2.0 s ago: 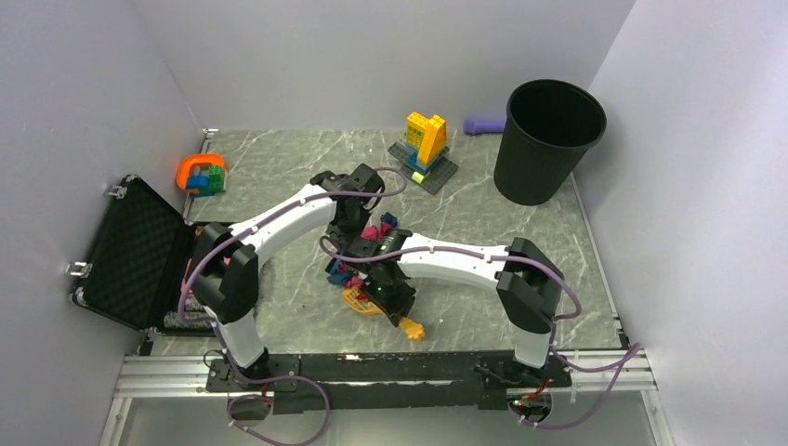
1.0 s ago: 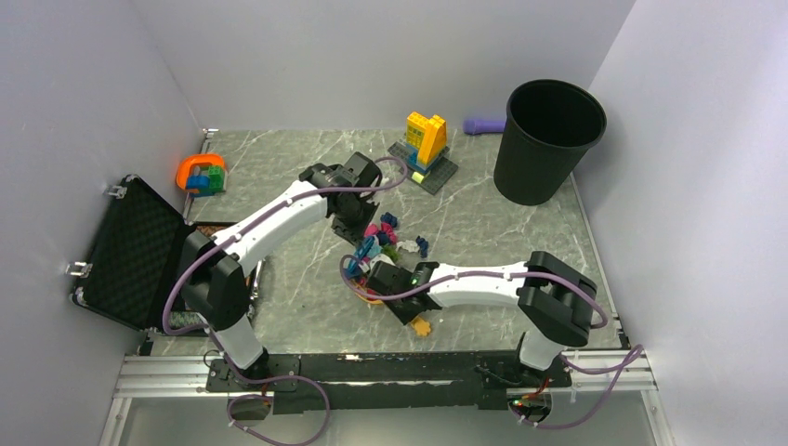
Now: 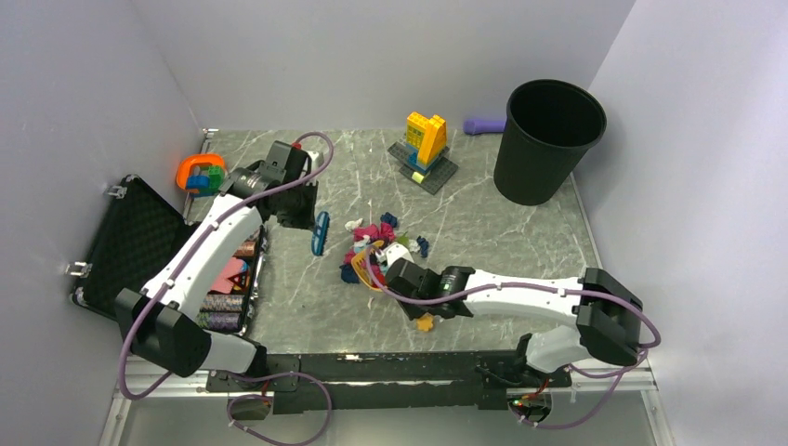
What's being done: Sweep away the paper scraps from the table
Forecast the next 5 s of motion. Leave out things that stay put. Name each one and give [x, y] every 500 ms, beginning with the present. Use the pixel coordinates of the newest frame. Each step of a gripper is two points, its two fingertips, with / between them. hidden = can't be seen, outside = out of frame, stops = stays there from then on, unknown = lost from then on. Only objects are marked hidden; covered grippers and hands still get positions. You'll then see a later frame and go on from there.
orange slotted scoop: [384, 281] [410, 193] [502, 117] [561, 119] [559, 115] [556, 117] [476, 73] [427, 218] [451, 243] [447, 254] [421, 253]
blue hand brush: [318, 232] [314, 240] [318, 245] [322, 248] [327, 248] [331, 249] [327, 236] [320, 216] stops
green paper scrap: [403, 243] [399, 248] [399, 248] [399, 248] [399, 248] [399, 248] [399, 248] [399, 248] [399, 248] [395, 252] [379, 267]
robot's left gripper: [314, 227]/[314, 227] [311, 236]/[311, 236] [313, 241]/[314, 241] [318, 244]/[318, 244] [322, 244]/[323, 244] [325, 244]/[326, 244] [322, 234]/[322, 234] [320, 204]/[320, 204] [328, 202]/[328, 202] [322, 210]/[322, 210] [324, 209]/[324, 209]
robot's right gripper: [405, 305]/[411, 300] [422, 223]/[429, 221] [496, 145]/[503, 148] [544, 136]/[544, 143] [547, 114]/[544, 120] [540, 131]/[537, 137] [469, 101]/[473, 104] [437, 248]/[444, 245] [473, 257]/[480, 254] [441, 271]/[448, 267] [430, 270]/[437, 267]

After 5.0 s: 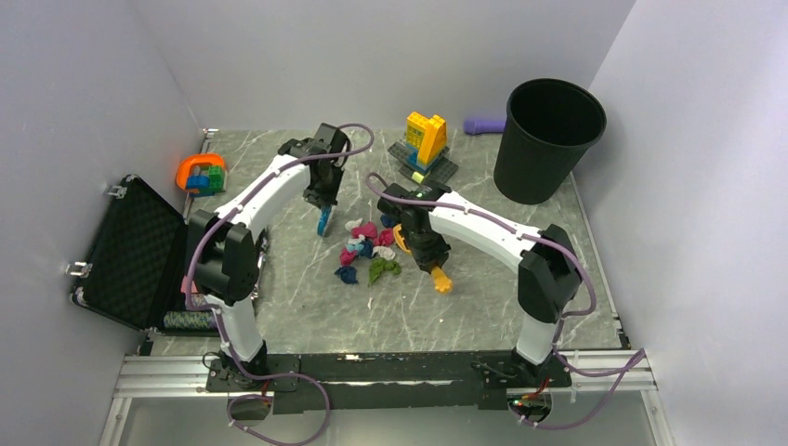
orange slotted scoop: [419, 253] [430, 280] [427, 315] [411, 303] [400, 286] [397, 279] [399, 280] [392, 266] [394, 251] [429, 207] [490, 161]
blue hand brush: [324, 218] [324, 214] [335, 212] [352, 216] [364, 227] [370, 237] [363, 232] [347, 213] [333, 213] [335, 222] [337, 226]
green paper scrap: [378, 269] [378, 269] [378, 269] [375, 267] [368, 264] [367, 259] [368, 258] [367, 248] [373, 233] [420, 187] [497, 143]
pink paper scrap: [384, 238] [384, 238] [384, 238] hidden hidden hidden hidden hidden hidden [402, 241] [404, 238]
robot's left gripper: [325, 208]/[325, 208] [326, 203]/[326, 204] [341, 206]/[341, 207] [361, 208]/[361, 208] [371, 214]/[372, 214] [376, 228]/[376, 229] [368, 229]/[368, 229] [337, 204]/[338, 204] [326, 208]/[326, 208] [324, 221]/[324, 221] [328, 226]/[328, 226]
robot's right gripper: [432, 271]/[439, 268] [447, 307]/[454, 303] [445, 335]/[452, 331] [429, 314]/[436, 310] [414, 299]/[421, 295] [414, 295]/[420, 291] [415, 297]/[421, 292] [409, 284]/[415, 280] [414, 279]/[421, 274] [445, 222]/[453, 220] [494, 149]/[501, 151]

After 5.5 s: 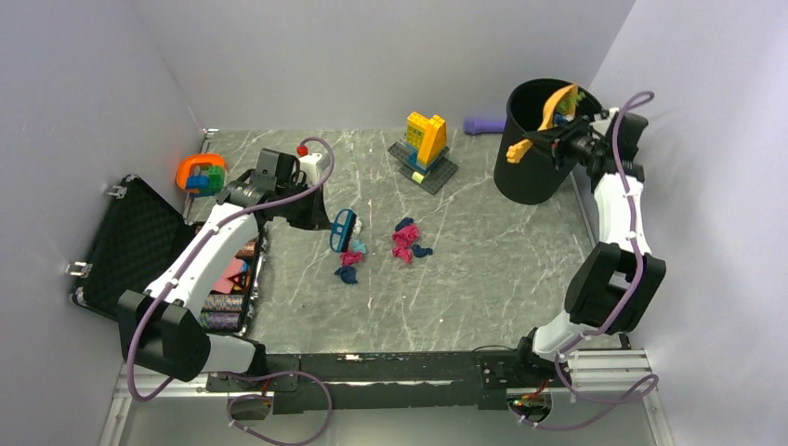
orange slotted scoop: [549, 116] [566, 99] [558, 106] [525, 132] [446, 222] [439, 247] [423, 229] [474, 212] [476, 224] [472, 223] [430, 242]
blue hand brush: [340, 229] [340, 229] [326, 223] [319, 216] [325, 214] [333, 213] [351, 220] [417, 221] [383, 240] [383, 218] [364, 220]
navy paper scrap: [404, 224] [404, 224] [404, 224] [404, 224] [404, 224] [404, 224] [394, 227] [392, 228] [389, 227] [376, 224] [374, 221]
pink paper scrap: [406, 235] [406, 235] [406, 235] [406, 235] [406, 235] [406, 235] [374, 233] [366, 230] [363, 232] [351, 229] [350, 229]
robot's left gripper: [329, 226]/[330, 226] [329, 226]/[329, 226] [318, 222]/[319, 222] [309, 214]/[310, 214] [317, 211]/[317, 211] [326, 213]/[326, 213] [336, 214]/[337, 214] [408, 215]/[408, 215] [373, 233]/[373, 233] [371, 210]/[372, 210] [356, 213]/[356, 213]
robot's right gripper: [525, 135]/[526, 141] [543, 110]/[540, 116] [536, 133]/[532, 139] [473, 111]/[475, 115] [429, 258]/[436, 258] [451, 270]/[458, 270] [414, 255]/[421, 254] [472, 239]/[480, 241] [478, 247]/[486, 249] [472, 245]/[480, 246] [433, 269]/[441, 268]

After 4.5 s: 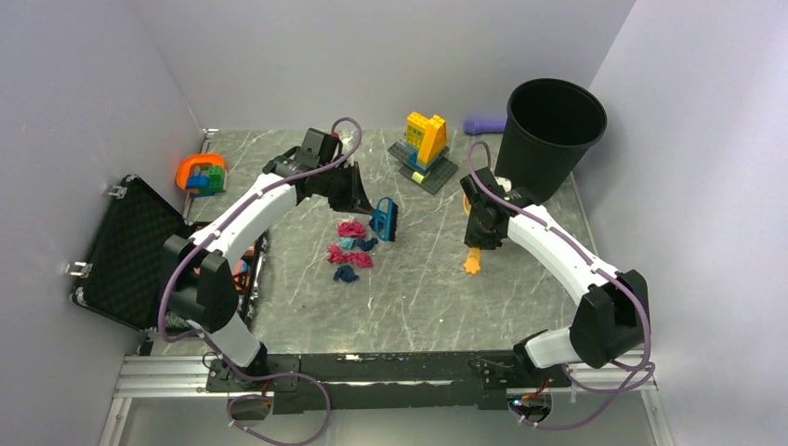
orange slotted scoop: [472, 223] [430, 242] [416, 255] [416, 253] [419, 252] [422, 251] [418, 253] [425, 264] [424, 276] [402, 292] [382, 291]
blue hand brush: [383, 218] [363, 220] [348, 209] [358, 206] [358, 201] [342, 191] [339, 176] [359, 207] [373, 230] hidden [329, 212]
navy paper scrap: [376, 224] [373, 221] [359, 215] [362, 216] [362, 216] [362, 216] [362, 216] hidden hidden [363, 229] hidden
robot's left gripper: [371, 211]/[371, 211] [356, 213]/[357, 213] [343, 200]/[343, 200] [351, 203]/[351, 203] [348, 198]/[349, 198] [334, 188]/[334, 188] [345, 164]/[345, 164] [357, 212]/[357, 213] [358, 224]/[358, 224] [330, 192]/[330, 192] [338, 208]/[338, 209]
robot's right gripper: [472, 245]/[480, 246] [434, 269]/[442, 268] [420, 279]/[437, 276] [418, 278]/[439, 274] [421, 274]/[435, 272] [425, 273]/[429, 272] [429, 274]/[434, 273] [443, 278]/[448, 276] [438, 294]/[443, 292] [415, 306]/[420, 303] [398, 300]/[403, 297]

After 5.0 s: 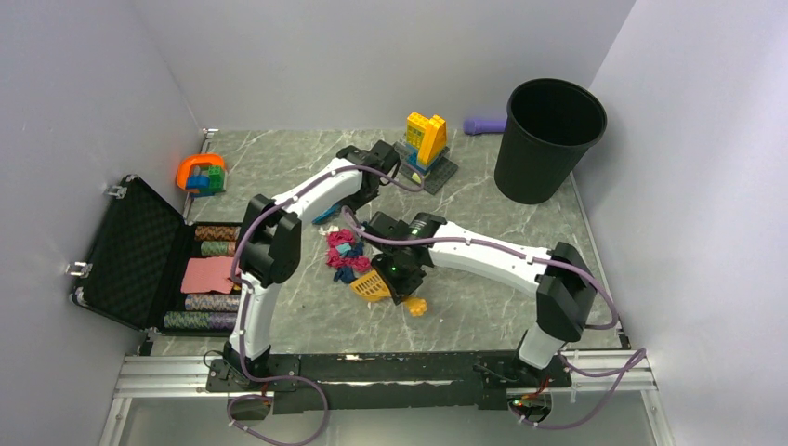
orange slotted scoop: [382, 291] [383, 291] [375, 289] [372, 290] [376, 290] [383, 287] [385, 279] [388, 263] [399, 223] [470, 135] [529, 109]
blue hand brush: [329, 212] [333, 222] [335, 235] [336, 241] [345, 252] [356, 249] [361, 239] [350, 219] [322, 195] [311, 196] [316, 201]
navy paper scrap: [346, 275] [345, 275] [338, 275] [336, 275] [337, 280] [349, 283] [362, 288] [372, 291] stops
pink paper scrap: [336, 259] [335, 259] [332, 262] [332, 263] [335, 268] [343, 273] [347, 281] stops
light blue paper scrap: [343, 249] [344, 250] [347, 257] [348, 261] [354, 269] [364, 275] [372, 270] [377, 252] [388, 208] [463, 115] [534, 89]
pink paper scrap: [341, 238] [341, 239] [342, 246] [344, 251] [353, 260] [363, 263] [370, 258] [375, 240] [389, 197] [476, 102] [546, 89]
robot's left gripper: [338, 208]/[338, 209] [342, 215]/[343, 215] [345, 229]/[346, 229] [346, 233]/[347, 233] [354, 239]/[354, 240] [358, 240]/[358, 240] [361, 230]/[361, 230] [345, 211]/[345, 211] [314, 188]/[315, 188] [302, 191]/[302, 191] [306, 197]/[306, 196]
robot's right gripper: [398, 300]/[403, 297] [398, 301]/[403, 297] [389, 297]/[393, 294] [389, 299]/[393, 295] [391, 299]/[395, 295] [395, 300]/[399, 297] [404, 295]/[408, 291] [405, 290]/[410, 287] [411, 268]/[416, 266] [475, 160]/[481, 160] [524, 131]/[526, 135]

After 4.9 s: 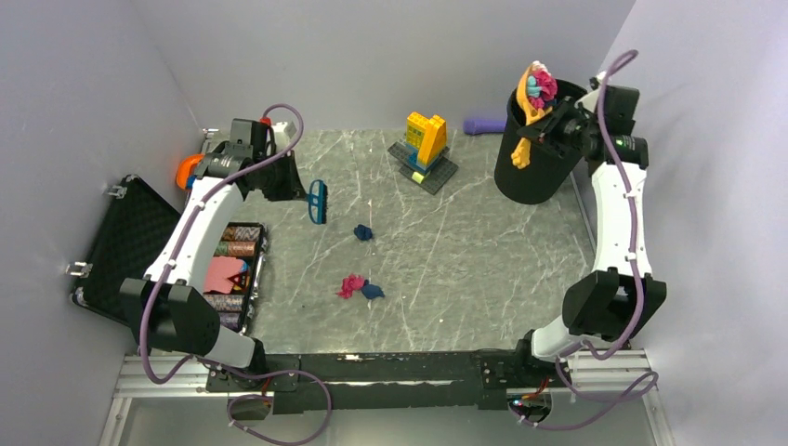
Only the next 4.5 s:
orange slotted scoop: [527, 108] [546, 118] [535, 104] [434, 136] [424, 214] [415, 258] [406, 301] [393, 312] [362, 291] [372, 288]
blue hand brush: [315, 201] [320, 198] [321, 201] [338, 195] [363, 208] [346, 219] [327, 230] [304, 226] [293, 219] [317, 224]
navy paper scrap: [372, 291] [372, 291] [372, 291] [372, 291] [372, 291] [370, 290] [368, 290] [372, 291] hidden [359, 266]
pink paper scrap: [351, 286] [351, 286] [351, 286] [351, 286] [351, 286] [351, 286] [351, 286] [346, 280] [333, 266] [332, 265]
navy paper scrap: [363, 232] [363, 232] [363, 232] [363, 232] [363, 232] [356, 243] [349, 254] [348, 255] hidden [348, 253]
pink paper scrap: [544, 84] [565, 131] hidden hidden hidden hidden hidden hidden hidden hidden
robot's left gripper: [306, 197]/[306, 197] [310, 194]/[310, 194] [309, 196]/[310, 196] [326, 191]/[326, 191] [355, 200]/[355, 200] [332, 227]/[333, 226] [319, 223]/[320, 223] [290, 211]/[290, 211] [290, 206]/[291, 206] [315, 215]/[316, 215]
robot's right gripper: [520, 133]/[524, 136] [534, 132]/[532, 137] [526, 121]/[524, 125] [437, 166]/[440, 167] [430, 239]/[435, 239] [413, 290]/[418, 288] [425, 324]/[430, 321] [414, 334]/[419, 330] [378, 304]/[382, 301] [391, 302]/[395, 299]

